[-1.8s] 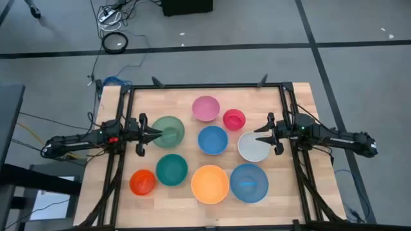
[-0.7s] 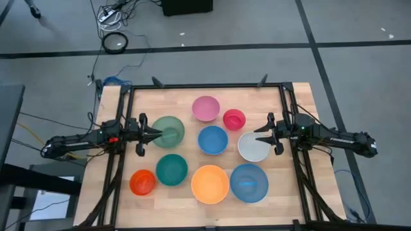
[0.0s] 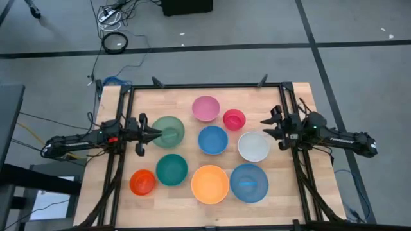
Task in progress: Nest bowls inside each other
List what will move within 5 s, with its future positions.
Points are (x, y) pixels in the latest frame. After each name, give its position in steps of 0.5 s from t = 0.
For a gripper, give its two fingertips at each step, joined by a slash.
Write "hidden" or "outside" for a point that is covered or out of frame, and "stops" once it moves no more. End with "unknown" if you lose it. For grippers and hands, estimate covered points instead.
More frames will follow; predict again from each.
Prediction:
robot's left gripper: (162, 133)/(162, 135) (157, 127)/(156, 129) (155, 124)/(153, 126) (153, 122)/(152, 124) (153, 121)/(152, 123) (158, 118)/(158, 119) (173, 127)/(173, 130) (167, 132)/(168, 135) (155, 131)/(155, 134) (155, 137)/(154, 139) (154, 143)/(153, 145)
robot's right gripper: (264, 129)/(262, 122) (272, 125)/(268, 119) (272, 125)/(268, 120) (272, 126)/(268, 121) (271, 127)/(267, 122) (259, 124)/(258, 119) (245, 131)/(245, 127) (258, 145)/(259, 141) (277, 166)/(278, 162) (268, 153)/(270, 148) (265, 150)/(267, 145)

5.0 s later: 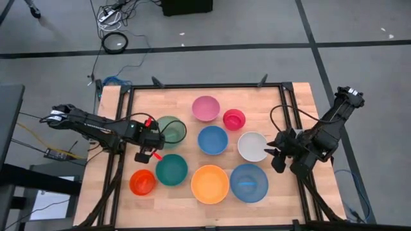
translucent green bowl: (168, 132) (168, 132) (168, 132) (168, 131) (167, 129) (171, 125) (200, 121) (226, 142) (244, 161) (241, 167) (243, 171)
robot's left gripper: (154, 143)/(153, 145) (155, 143)/(153, 146) (155, 143)/(154, 146) (156, 140)/(155, 143) (160, 143)/(158, 145) (159, 141)/(159, 141) (194, 141)/(194, 141) (218, 167)/(218, 168) (229, 176)/(229, 177) (227, 183)/(227, 183) (231, 180)/(229, 182)
robot's right gripper: (265, 150)/(267, 145) (264, 150)/(266, 145) (263, 149)/(266, 144) (263, 149)/(266, 143) (263, 149)/(266, 143) (263, 148)/(266, 143) (262, 130)/(266, 126) (264, 110)/(269, 106) (265, 105)/(270, 101) (263, 107)/(268, 102) (261, 109)/(266, 104)

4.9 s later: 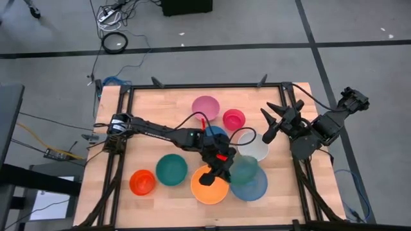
translucent green bowl: (241, 170) (247, 175) (250, 178) (250, 178) (250, 178) (250, 178) (249, 180) stops
robot's left gripper: (231, 180)/(229, 182) (232, 180)/(231, 182) (226, 155)/(224, 158) (190, 137)/(190, 140) (171, 119)/(172, 122) (167, 116)/(168, 119) (167, 116)/(168, 119) (167, 116)/(168, 119) (167, 116)/(167, 119) (171, 122)/(172, 125) (190, 163)/(189, 166)
robot's right gripper: (261, 109)/(266, 104) (260, 110)/(265, 105) (257, 119)/(260, 113) (264, 144)/(268, 140) (266, 170)/(268, 167) (264, 170)/(266, 167) (264, 169)/(265, 168) (264, 172)/(264, 172) (265, 171)/(265, 170) (245, 183)/(245, 182) (246, 169)/(246, 169)

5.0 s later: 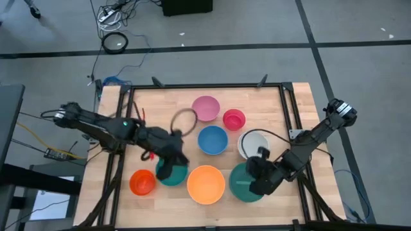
robot's left gripper: (190, 163)/(189, 166) (213, 171)/(211, 174) (230, 175)/(228, 177) (232, 166)/(231, 169) (230, 177)/(230, 180) (231, 177)/(231, 180) (232, 178)/(231, 180) (227, 164)/(227, 166) (191, 135)/(191, 138) (186, 133)/(186, 136) (186, 130)/(186, 133)
robot's right gripper: (246, 169)/(246, 169) (248, 146)/(248, 146) (250, 139)/(250, 139) (249, 138)/(249, 138) (249, 138)/(249, 138) (249, 139)/(249, 139) (249, 140)/(249, 140) (250, 148)/(250, 148) (232, 159)/(233, 157) (220, 171)/(223, 166) (220, 175)/(223, 169)

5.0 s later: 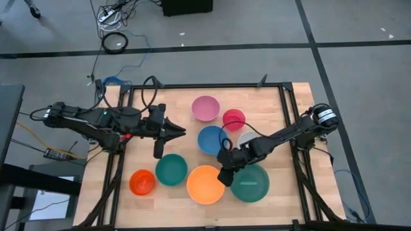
large orange bowl: (206, 185) (207, 185) (210, 187) (216, 183) (244, 178) (250, 182) stops
robot's left gripper: (186, 130)/(186, 133) (186, 130)/(186, 134) (186, 130)/(186, 133) (186, 131)/(186, 134) (186, 130)/(186, 134) (185, 131)/(185, 134) (195, 145)/(195, 148) (203, 152)/(202, 155) (207, 143)/(205, 147) (205, 146)/(202, 151) (207, 148)/(204, 153)
robot's right gripper: (220, 175)/(223, 169) (217, 174)/(220, 169) (216, 171)/(216, 171) (220, 164)/(220, 164) (255, 161)/(255, 161) (257, 167)/(261, 162) (253, 150)/(258, 144) stops

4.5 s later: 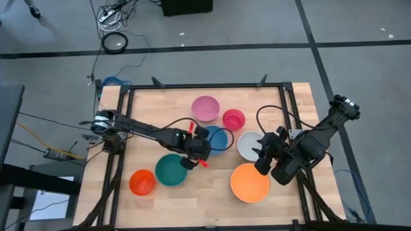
opaque blue bowl: (213, 140) (212, 138) (212, 136) (229, 152) (239, 168) (244, 173) (247, 176) (248, 179) stops
robot's left gripper: (205, 146)/(202, 151) (207, 148)/(204, 153) (206, 150)/(206, 151) (223, 166)/(223, 166) (227, 184)/(227, 185) (235, 186)/(234, 186) (237, 184)/(235, 187) (237, 188)/(235, 191) (229, 154)/(228, 157) (215, 140)/(214, 144) (199, 134)/(198, 138)
robot's right gripper: (253, 149)/(257, 142) (253, 149)/(257, 143) (253, 150)/(258, 144) (254, 149)/(258, 143) (254, 149)/(258, 142) (255, 150)/(259, 143) (256, 150)/(260, 143) (256, 150)/(260, 143) (260, 146)/(264, 140) (254, 141)/(260, 136) (239, 142)/(244, 138)

